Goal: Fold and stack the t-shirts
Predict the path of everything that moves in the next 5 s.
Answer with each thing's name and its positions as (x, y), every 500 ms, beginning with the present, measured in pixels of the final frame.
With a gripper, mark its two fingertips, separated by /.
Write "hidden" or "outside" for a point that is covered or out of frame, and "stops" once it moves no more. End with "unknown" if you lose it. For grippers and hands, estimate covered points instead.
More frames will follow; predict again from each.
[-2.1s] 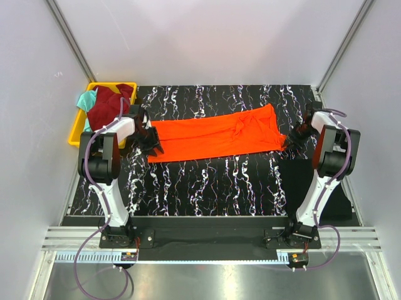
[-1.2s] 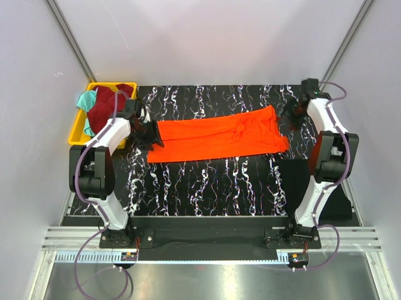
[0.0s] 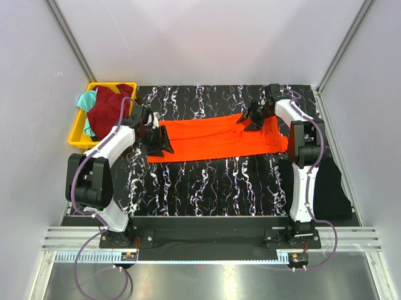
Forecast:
orange t-shirt: (221, 137) (221, 137) (221, 137) (221, 137) (218, 141) (213, 147) (209, 154) (210, 154) (210, 154) stops
robot's left gripper: (165, 156)/(174, 152) (164, 155)/(173, 152) (166, 151)/(175, 147) (165, 154)/(174, 151) (166, 157)/(175, 152) (181, 180)/(189, 176) (208, 201)/(218, 197) (194, 166)/(205, 161) (177, 171)/(190, 166) (176, 177)/(189, 173) (189, 187)/(203, 184)
robot's right gripper: (237, 123)/(245, 129) (220, 113)/(227, 120) (261, 121)/(269, 129) (268, 134)/(272, 139) (268, 128)/(273, 132) (256, 114)/(262, 117) (233, 105)/(241, 108) (230, 101)/(248, 104) (212, 117)/(230, 117) (207, 118)/(224, 114) (202, 115)/(219, 110)

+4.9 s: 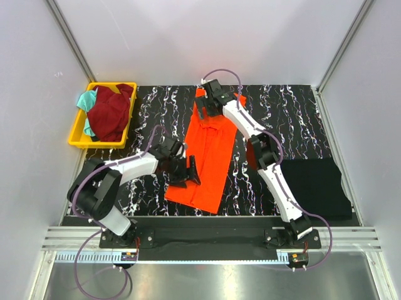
orange t-shirt: (207, 151) (216, 152) (216, 152) (216, 152) (216, 152) (216, 152) (216, 152) (216, 152) (216, 152) (216, 152) (217, 139)
robot's left gripper: (187, 187)/(200, 184) (207, 191)/(219, 186) (195, 182)/(208, 177) (172, 162)/(184, 155) (176, 183)/(187, 177) (185, 199)/(195, 194) (189, 203)/(198, 198) (188, 204)/(195, 200) (188, 205)/(194, 201) (189, 205)/(189, 205) (197, 163)/(197, 163)
robot's right gripper: (202, 117)/(219, 112) (222, 90)/(242, 90) (213, 116)/(232, 115) (211, 117)/(230, 116) (214, 135)/(232, 136) (238, 196)/(250, 202) (239, 206)/(250, 213) (236, 206)/(245, 212) (236, 206)/(244, 212) (241, 209)/(241, 209) (241, 166)/(241, 166)

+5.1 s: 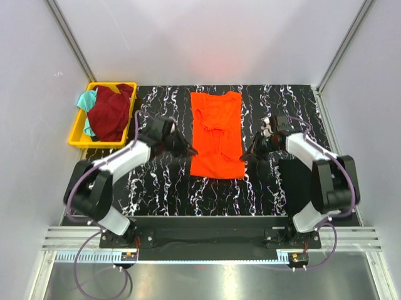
orange t-shirt: (217, 136) (216, 130) (216, 130) (216, 129) (216, 129) (216, 129) (216, 129) (216, 129) (216, 128) (215, 119) (215, 119)
robot's left gripper: (197, 152)/(197, 152) (193, 131)/(193, 131) (195, 130)/(195, 130) (189, 130)/(195, 125) (196, 137)/(202, 134) (203, 142)/(209, 139) (200, 125)/(205, 121) (195, 127)/(201, 123) (195, 139)/(202, 135) (201, 134)/(208, 130) (210, 122)/(215, 118)
robot's right gripper: (241, 159)/(241, 159) (239, 134)/(239, 134) (239, 132)/(239, 132) (241, 125)/(245, 129) (240, 133)/(246, 136) (229, 137)/(238, 139) (227, 116)/(238, 117) (230, 125)/(242, 126) (217, 137)/(231, 136) (218, 117)/(234, 116) (228, 111)/(235, 112)

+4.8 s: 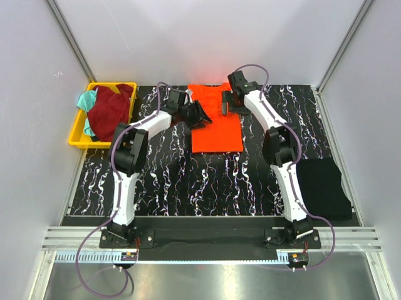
robot's left gripper: (206, 125)/(212, 121) (211, 119)/(214, 115) (203, 116)/(205, 113) (202, 111)/(205, 107) (195, 106)/(198, 102) (206, 132)/(210, 128) (201, 144)/(205, 141) (201, 142)/(206, 139) (204, 149)/(208, 146) (197, 150)/(203, 145) (182, 173)/(187, 164)
robot's right gripper: (225, 115)/(241, 115) (231, 117)/(231, 117) (230, 113)/(230, 113) (236, 111)/(236, 111) (239, 111)/(239, 111) (237, 114)/(237, 114) (231, 144)/(231, 144) (237, 141)/(237, 141) (224, 153)/(224, 153) (240, 159)/(243, 161) (235, 158)/(241, 167)

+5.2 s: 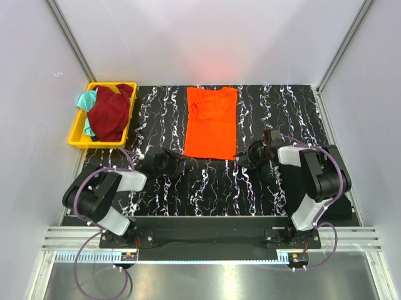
orange t-shirt: (211, 124) (211, 124) (211, 124) (211, 126) (209, 141) (212, 163) (212, 169) (211, 159) (210, 149) (212, 143) (212, 141)
robot's left gripper: (184, 168)/(188, 158) (187, 161)/(189, 153) (187, 157)/(187, 153) (186, 154)/(186, 154) (187, 170)/(187, 170) (180, 190)/(180, 190) (180, 191)/(180, 191) (185, 145)/(185, 145) (193, 117)/(193, 117) (198, 112)/(201, 110) (190, 115)/(197, 112)
robot's right gripper: (234, 156)/(238, 164) (234, 155)/(236, 161) (234, 156)/(235, 160) (235, 159)/(235, 159) (237, 174)/(237, 174) (245, 201)/(245, 201) (247, 205)/(247, 205) (239, 156)/(239, 156) (241, 135)/(241, 135) (246, 134)/(248, 136) (250, 110)/(254, 115)

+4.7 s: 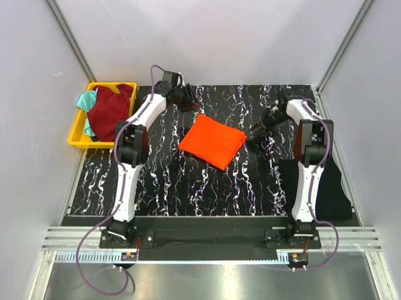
orange t-shirt: (212, 141) (212, 141) (212, 141) (214, 142) (214, 141) (214, 139) (214, 138) (215, 138) (216, 138) (222, 140) (230, 142)
robot's left gripper: (195, 108)/(201, 105) (193, 126)/(200, 123) (198, 131)/(205, 129) (210, 123)/(213, 119) (208, 115)/(211, 111) (203, 102)/(207, 98) (202, 129)/(206, 125) (203, 133)/(206, 130) (202, 124)/(206, 121) (200, 140)/(204, 136) (199, 138)/(206, 134)
robot's right gripper: (249, 131)/(253, 135) (248, 112)/(251, 117) (246, 116)/(252, 123) (226, 129)/(227, 131) (236, 123)/(236, 125) (244, 107)/(246, 110) (210, 141)/(212, 143) (223, 156)/(224, 158) (216, 146)/(217, 148) (218, 167)/(220, 168) (237, 158)/(244, 165)

